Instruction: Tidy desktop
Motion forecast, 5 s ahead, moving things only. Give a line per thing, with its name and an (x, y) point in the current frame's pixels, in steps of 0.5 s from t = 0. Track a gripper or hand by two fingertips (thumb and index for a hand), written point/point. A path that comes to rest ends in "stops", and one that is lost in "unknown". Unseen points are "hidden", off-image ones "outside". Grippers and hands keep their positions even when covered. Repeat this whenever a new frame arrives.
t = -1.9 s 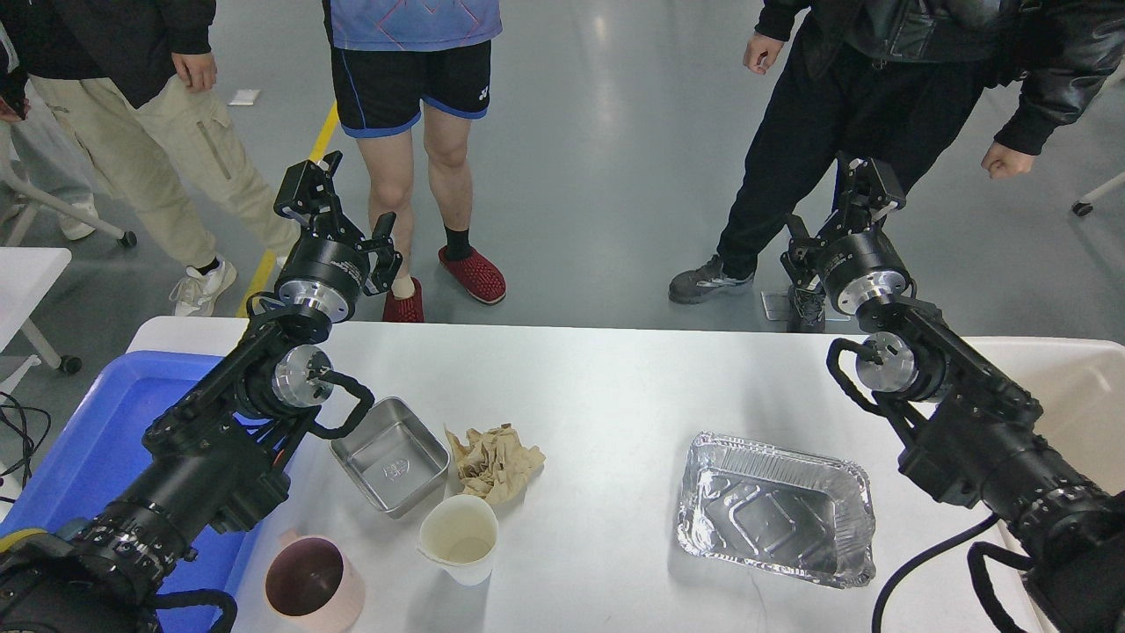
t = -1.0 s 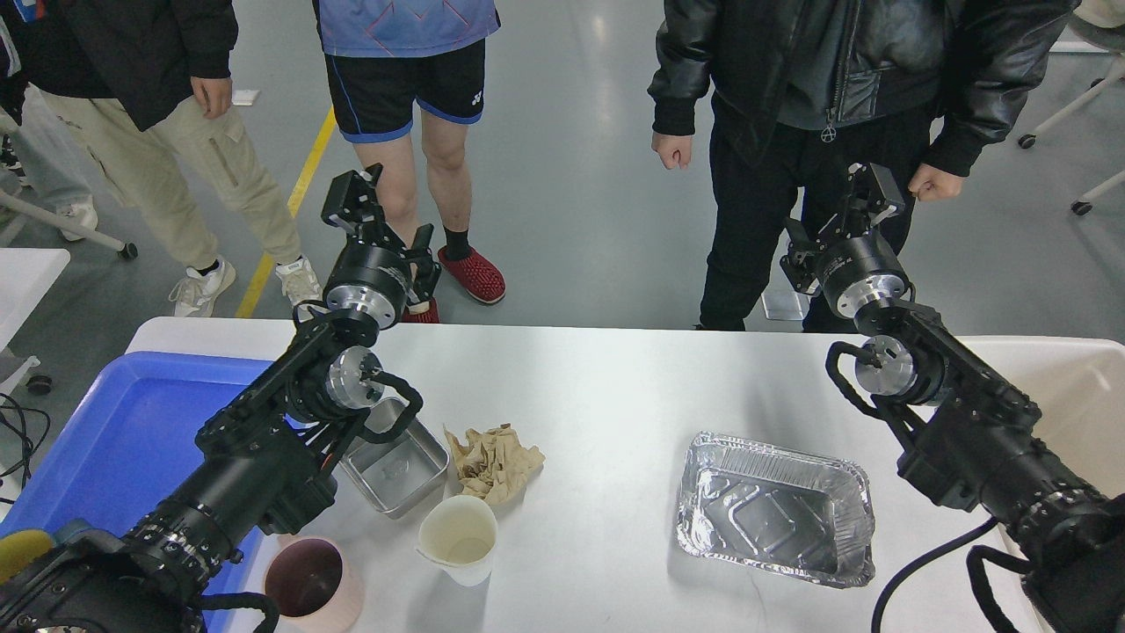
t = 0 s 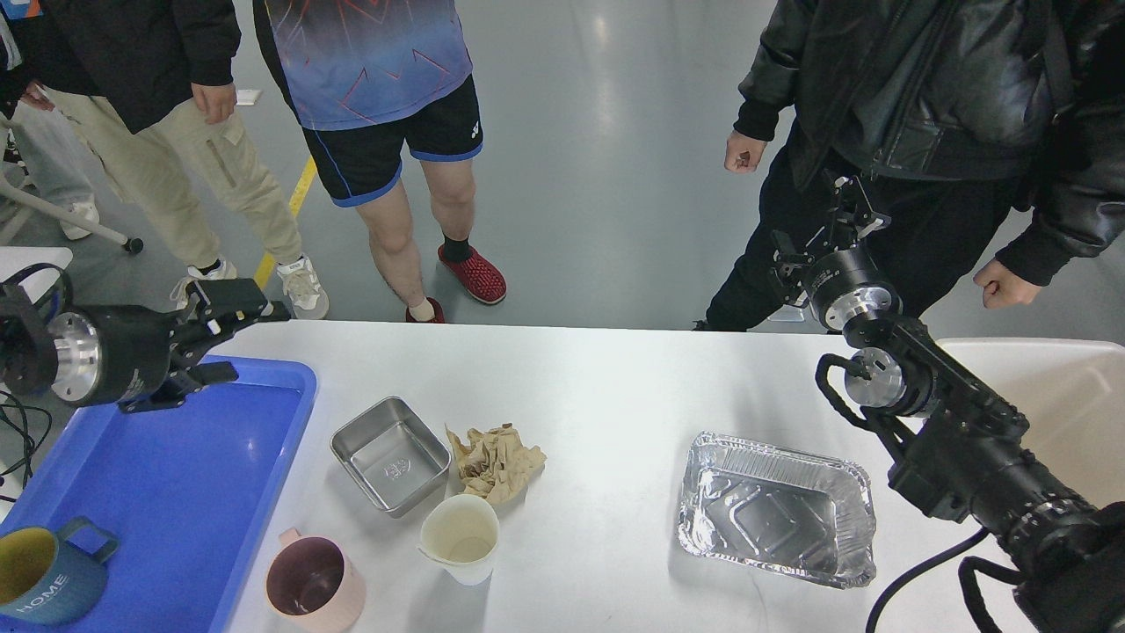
pink mug: (313, 584) (313, 584) (313, 584) (313, 584) (313, 584) (319, 584) (341, 572) (317, 547) (173, 460) (108, 471) (98, 484)
aluminium foil tray: (775, 510) (775, 510) (775, 510) (754, 454) (737, 413) (741, 372) (738, 419) (743, 423) (751, 413) (812, 415) (862, 411)
hand of person in leather jacket on the left: (752, 167)/(740, 171) (728, 195)/(716, 201) (717, 341)/(708, 369) (741, 381)/(726, 406) (719, 362)/(708, 381) (750, 339)/(733, 367) (738, 368)/(726, 387) (718, 375)/(703, 394) (734, 362)/(720, 382) (826, 353)/(811, 374) (858, 374)/(841, 391)
hand of person in leather jacket on the right: (976, 285)/(988, 301) (938, 296)/(951, 306) (938, 261)/(949, 271) (952, 250)/(963, 261) (956, 259)/(965, 271) (949, 262)/(958, 274) (974, 259)/(983, 271) (979, 258)/(988, 271) (978, 257)/(986, 269) (1009, 253)/(1018, 265) (1031, 249)/(1039, 262)
robot's left gripper: (266, 337)/(213, 390) (147, 398)/(77, 445) (176, 425)/(103, 463) (257, 507)/(185, 534) (290, 551)/(227, 575) (323, 560)/(282, 575) (315, 584)/(314, 584) (296, 559)/(296, 559) (121, 468)/(121, 468) (47, 474)/(47, 474) (67, 505)/(65, 506)
robot's right gripper: (823, 167)/(778, 223) (823, 168)/(778, 223) (823, 172)/(777, 227) (822, 174)/(777, 229) (818, 175)/(773, 230) (817, 177)/(772, 232) (816, 180)/(771, 235) (817, 177)/(772, 232) (814, 174)/(769, 229) (802, 176)/(757, 231) (802, 179)/(757, 233)

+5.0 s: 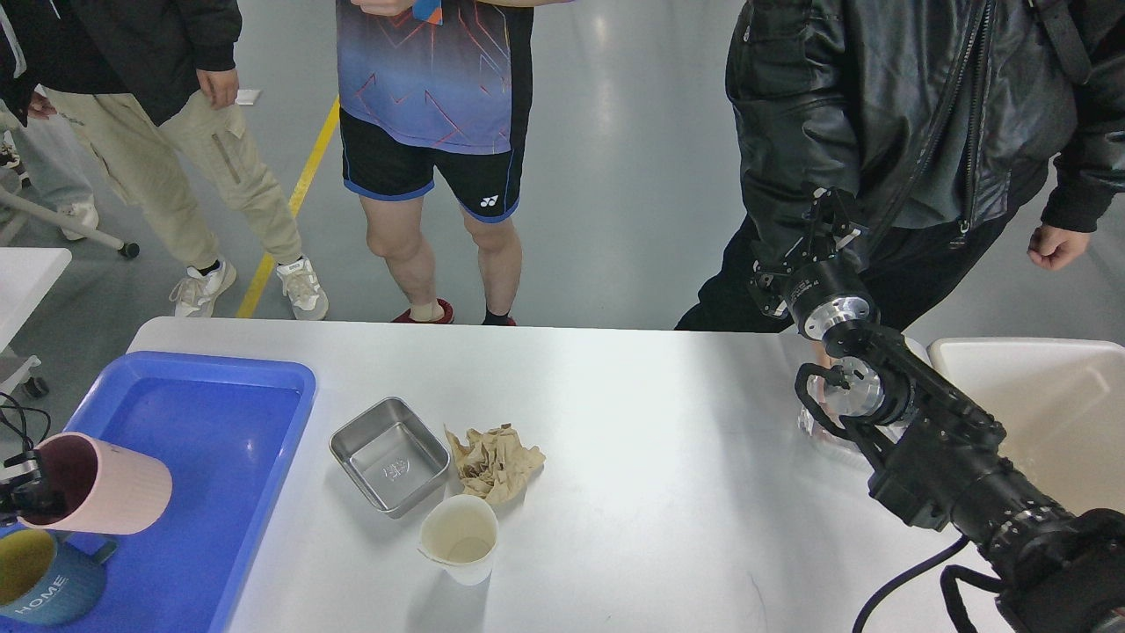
pink mug: (97, 484) (133, 518) (170, 552) stops
aluminium foil tray: (861, 410) (882, 450) (902, 490) (770, 490) (771, 453) (780, 436) (779, 445) (764, 499) stops
hand of person in leather jacket on the left: (858, 373)/(840, 390) (879, 404)/(861, 423) (900, 435)/(881, 456) (810, 417)/(795, 442) (765, 366)/(746, 385) (751, 270)/(736, 285) outside outside (621, 148)/(612, 156) stops
hand of person in leather jacket on the right: (1030, 250)/(1039, 262) (1052, 242)/(1061, 254) (1074, 233)/(1083, 246) (1073, 249)/(1083, 261) (1036, 267)/(1046, 279) (1007, 259)/(1016, 269) (907, 229)/(915, 242) (843, 191)/(850, 205) (839, 187)/(848, 200) (832, 184)/(842, 196) (827, 184)/(837, 197)
hand of person in sports shirt: outside outside outside outside outside (452, 148)/(443, 169) (626, 295)/(646, 315) (648, 366)/(698, 393) (524, 236)/(542, 255) outside outside
robot's left gripper: (63, 505)/(61, 506) (94, 573)/(91, 575) (136, 567)/(125, 573) (150, 561)/(98, 591) (160, 500)/(94, 540) (110, 303)/(49, 347) (50, 276)/outside (255, 368)/(201, 403) (353, 438)/(305, 472) (402, 457)/(377, 478) (386, 488)/(385, 489)

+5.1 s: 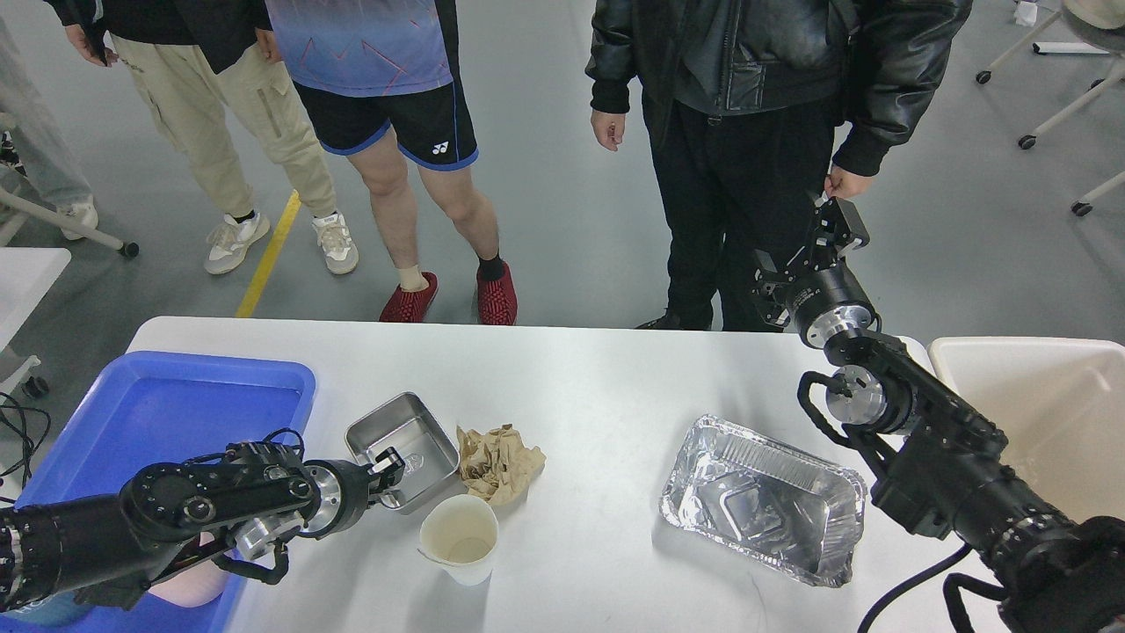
square steel container: (403, 452) (364, 417) (259, 308) (187, 297) (126, 302) (139, 404) (176, 424) (192, 436) stops
robot's left gripper: (383, 489)/(383, 489) (342, 449)/(342, 449) (227, 344)/(227, 344) (129, 307)/(129, 307) (111, 352)/(111, 353) (128, 452)/(127, 453) (156, 455)/(153, 459) (169, 444)/(133, 481) (177, 395)/(133, 441) (287, 304)/(243, 345) (346, 207)/(321, 266)

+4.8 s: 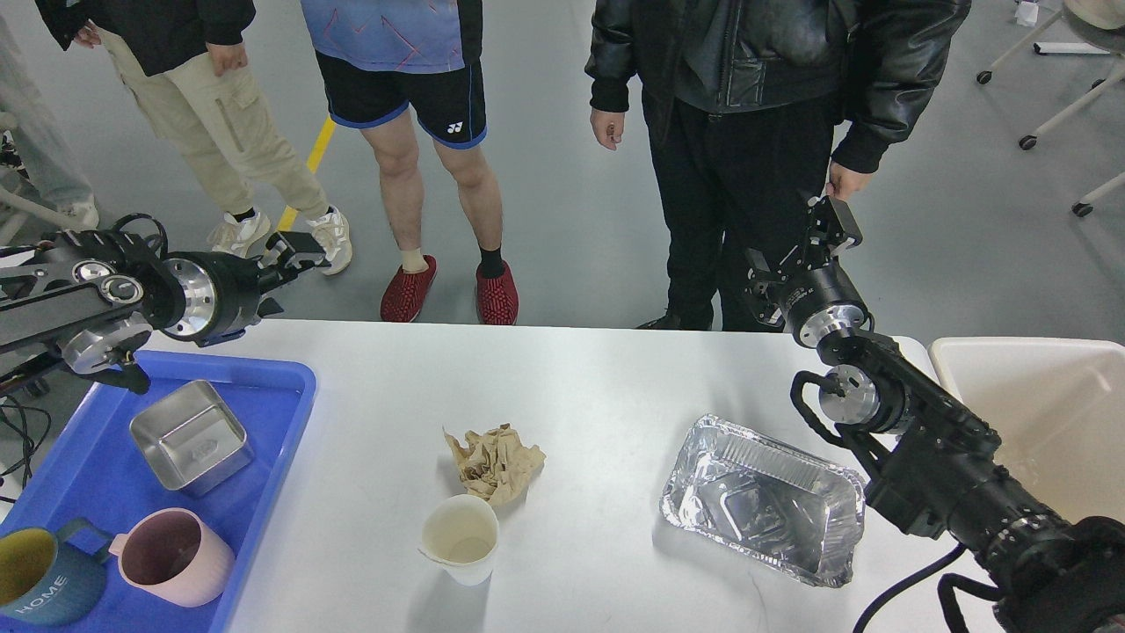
robot's left gripper: (319, 268)/(274, 310) (380, 165)/(389, 239) (384, 171)/(437, 230) (294, 244)/(359, 286) (328, 283)/(385, 327) (312, 288)/(368, 332) (319, 291)/(375, 335) stops
robot's right gripper: (796, 188)/(752, 242) (797, 187)/(753, 242) (800, 188)/(755, 243) (800, 191)/(757, 245) (803, 189)/(759, 244) (809, 220)/(807, 282) (932, 298)/(969, 359) (1085, 343)/outside (946, 452)/(1005, 502) (866, 482)/(919, 528) (825, 505)/(866, 536)

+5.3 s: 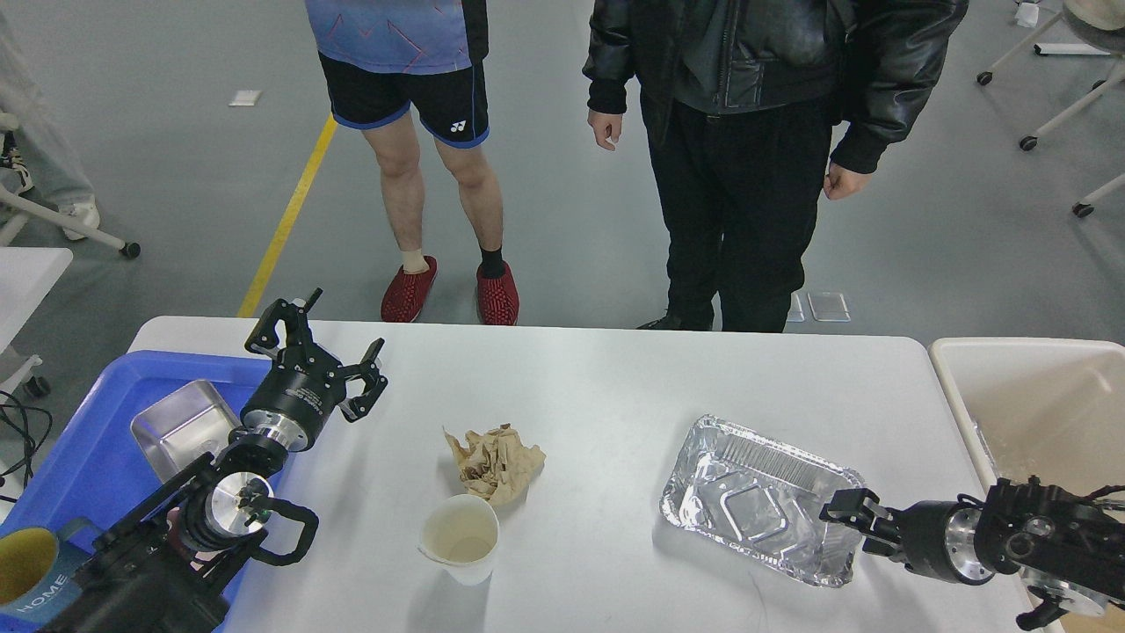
aluminium foil tray: (763, 501) (756, 502) (734, 466) (704, 357) (661, 367) (673, 354) (650, 313) (644, 318) (637, 326) (629, 335) (626, 332)
hand of person in leather jacket on the left: (617, 141)/(612, 149) (617, 141)/(612, 149) (617, 141)/(612, 149) (617, 141)/(612, 149) (617, 140)/(612, 149) (537, 43)/(552, 60) outside (615, 141)/(608, 142) stops
robot's left gripper: (324, 293)/(379, 338) (323, 294)/(378, 339) (322, 295)/(376, 340) (318, 297)/(373, 342) (320, 306)/(374, 351) (323, 308)/(377, 353) (320, 311)/(374, 357) (320, 311)/(374, 356) (346, 298)/(392, 353) (211, 348)/(219, 424) (110, 344)/(95, 425)
robot's right gripper: (819, 513)/(848, 535) (816, 530)/(816, 530) (807, 486)/(807, 486) (770, 371)/(770, 371) (734, 378)/(734, 378) (745, 377)/(745, 377) (717, 349)/(717, 349) (714, 354)/(714, 354) (707, 357)/(707, 357) (697, 368)/(697, 368) (696, 365)/(696, 365)

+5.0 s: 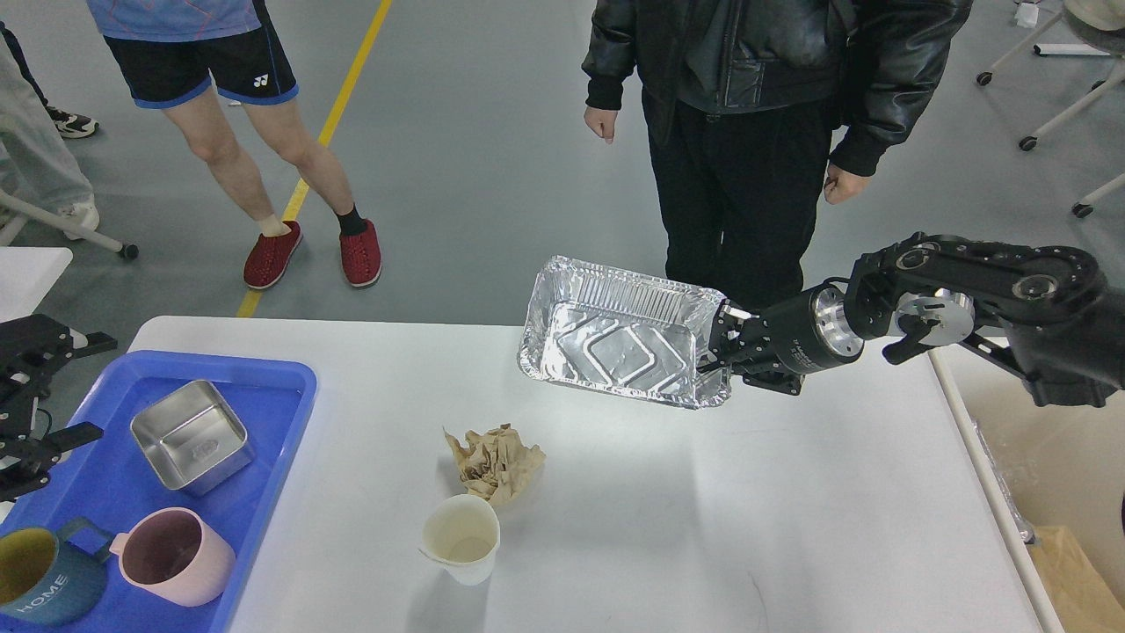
white paper cup: (461, 538) (461, 538) (461, 538) (461, 538) (460, 538) (457, 536) (451, 531) (415, 476) (330, 366) (271, 268) (376, 229)
robot's left gripper: (109, 344)/(94, 425) (232, 407)/(192, 469) (418, 452)/(361, 483) (438, 471)/(378, 496) (463, 496)/(408, 515) (464, 514)/(418, 529) (438, 537)/(437, 537) (435, 513)/(435, 513) (315, 348)/(314, 348) (223, 297)/(222, 297) (420, 244)/(417, 244)

